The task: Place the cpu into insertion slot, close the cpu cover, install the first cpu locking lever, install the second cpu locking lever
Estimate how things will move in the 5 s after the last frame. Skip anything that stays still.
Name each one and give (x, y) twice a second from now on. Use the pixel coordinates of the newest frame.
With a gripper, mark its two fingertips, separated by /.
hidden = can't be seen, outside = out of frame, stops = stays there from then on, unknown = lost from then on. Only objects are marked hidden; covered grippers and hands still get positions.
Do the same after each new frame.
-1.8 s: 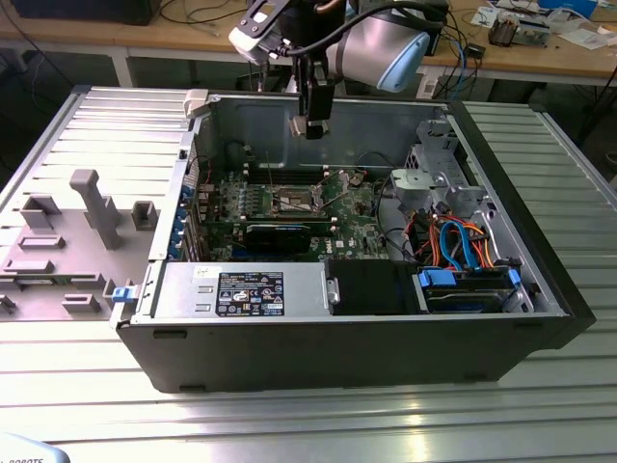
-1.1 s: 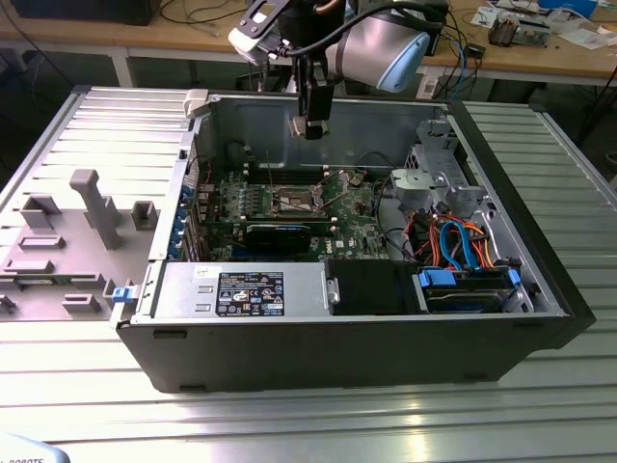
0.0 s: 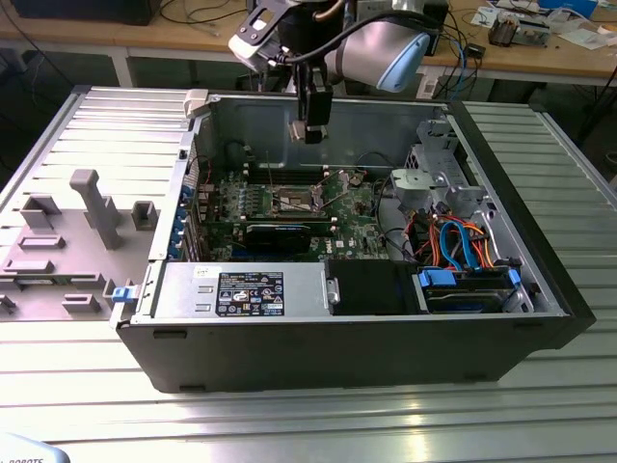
silver CPU chip: (308, 130) (308, 133) (308, 134) (308, 135) (308, 136) (308, 137) (307, 139) (307, 144) (307, 150) (306, 153) (306, 157)
gripper: (312, 143)/(306, 124) (311, 146)/(307, 127) (310, 147)/(307, 128) (310, 147)/(307, 128) (310, 147)/(307, 128) (310, 147)/(307, 129) (310, 151)/(307, 132) (309, 157)/(306, 138) (309, 160)/(306, 141) (308, 165)/(305, 146) (307, 168)/(305, 149)

